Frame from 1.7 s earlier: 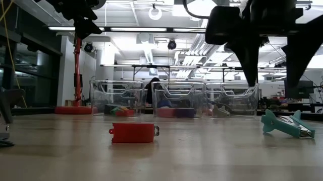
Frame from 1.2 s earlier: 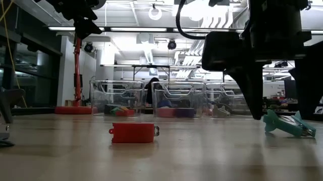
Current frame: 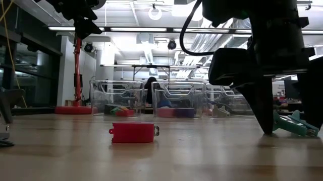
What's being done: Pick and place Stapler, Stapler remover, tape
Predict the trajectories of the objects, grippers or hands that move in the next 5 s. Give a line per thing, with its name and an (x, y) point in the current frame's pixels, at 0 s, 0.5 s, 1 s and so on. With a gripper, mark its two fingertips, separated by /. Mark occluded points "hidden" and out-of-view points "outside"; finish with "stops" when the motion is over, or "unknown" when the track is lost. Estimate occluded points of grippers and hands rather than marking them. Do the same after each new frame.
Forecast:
teal staple remover: (292, 124) (291, 124) (285, 124) (264, 108) (237, 80) (226, 74) (224, 85) (223, 91) (223, 91) (232, 106) (234, 108)
robot's left gripper: (100, 32)/(96, 19) (100, 32)/(96, 19) (100, 32)/(96, 19) (100, 32)/(96, 19) (100, 32)/(96, 19) (100, 32)/(96, 19) (100, 32)/(96, 19) (100, 32)/(96, 19) (100, 32)/(96, 19) (103, 37)/(98, 29) (103, 41)/(101, 35)
robot's right gripper: (271, 135)/(313, 132) (267, 134)/(301, 130) (270, 134)/(289, 132) (258, 121)/(266, 120) (228, 78)/(233, 79) (222, 75)/(226, 76) (221, 90)/(223, 90) (221, 94)/(224, 93) (221, 93)/(225, 93) (227, 88)/(233, 88) (223, 53)/(232, 57)

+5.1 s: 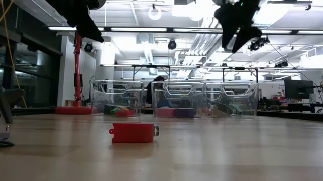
dark gray staple remover: (6, 117) (6, 117) (6, 117) (6, 117) (6, 117) (16, 118) (32, 121) (46, 123) (56, 123) (77, 108) (151, 43)
robot's left gripper: (103, 41)/(101, 35) (100, 42)/(97, 35) (82, 32)/(65, 19) (61, 50)/(28, 39) (36, 80)/outside (40, 103)/outside (39, 112)/outside (22, 109)/(19, 109) (38, 112)/(25, 112) (48, 103)/(47, 103) (145, 26)/(145, 26)
robot's right gripper: (223, 49)/(232, 53) (226, 28)/(236, 37) (230, 22)/(238, 31) (236, 16)/(239, 27) (239, 13)/(241, 25) (240, 12)/(242, 25) (241, 12)/(242, 25) (241, 12)/(242, 25) (241, 12)/(242, 25) (241, 12)/(242, 25) (238, 10)/(238, 23)

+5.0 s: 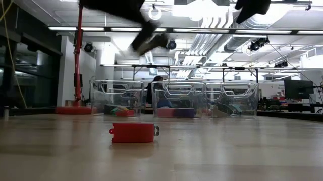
dark gray staple remover: (151, 43) hidden hidden hidden hidden hidden hidden hidden hidden (212, 34) (222, 71)
robot's left gripper: (145, 26)/(145, 26) outside outside outside outside outside outside outside outside outside (128, 1)/(130, 2)
robot's right gripper: (238, 10)/(238, 23) outside/(217, 5) outside outside outside outside outside outside outside (220, 28)/(220, 28) (226, 69)/(226, 69)

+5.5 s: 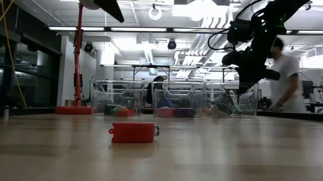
dark gray staple remover: (235, 98) (236, 105) (236, 110) stops
robot's left gripper: (121, 17)/(123, 19) (121, 22)/(123, 24) (121, 24)/(124, 24) (120, 40)/(124, 38) (118, 71)/(124, 65) (115, 99)/(123, 89) (122, 84)/(128, 70) (131, 70)/(134, 54) (119, 111)/(113, 99) (125, 130)/(125, 135) (135, 130)/(139, 134)
robot's right gripper: (239, 93)/(239, 93) (237, 93)/(241, 94) (233, 76)/(240, 80) (236, 45)/(240, 52) (237, 31)/(240, 39) (238, 28)/(241, 37) (239, 28)/(241, 36) (241, 24)/(243, 33) (243, 21)/(245, 30) (240, 25)/(241, 34) (239, 26)/(240, 35)

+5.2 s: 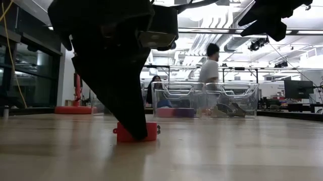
red tape measure: (137, 132) (131, 126) (129, 113) (128, 98) (130, 76) (127, 69) (122, 82) (121, 91) (126, 103) (130, 110) (130, 110)
robot's left gripper: (138, 132)/(142, 136) (134, 139)/(137, 141) (133, 137)/(135, 139) (134, 99)/(136, 99) (140, 59)/(144, 58) (129, 72)/(132, 72) (124, 83)/(127, 83) (123, 94)/(126, 94) (128, 95)/(134, 93) (130, 85)/(135, 79) (130, 45)/(130, 35)
robot's right gripper: (239, 26)/(240, 35) (239, 26)/(240, 35) (239, 26)/(240, 35) (239, 26)/(241, 35) (239, 26)/(241, 35) (237, 27)/(240, 36) (235, 27)/(239, 36) (234, 28)/(239, 36) (235, 28)/(239, 36) (237, 25)/(240, 35) (231, 17)/(233, 27)

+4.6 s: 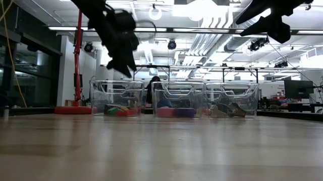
robot's left gripper: (131, 80)/(135, 74) (129, 43)/(128, 32) (106, 29)/(100, 16) (94, 28)/(88, 14) (94, 31)/(89, 17) (97, 45)/(93, 32) (94, 55)/(90, 43) (90, 51)/(84, 38) (86, 55)/(80, 44) (86, 54)/(81, 40) (88, 47)/(84, 37)
robot's right gripper: (237, 24)/(240, 35) (231, 13)/(232, 24) (246, 16)/(244, 26) (258, 20)/(254, 30) (257, 25)/(252, 34) (253, 27)/(249, 36) (252, 30)/(247, 39) (252, 31)/(247, 40) (249, 39)/(245, 47) (245, 46)/(244, 53) (248, 49)/(245, 54)

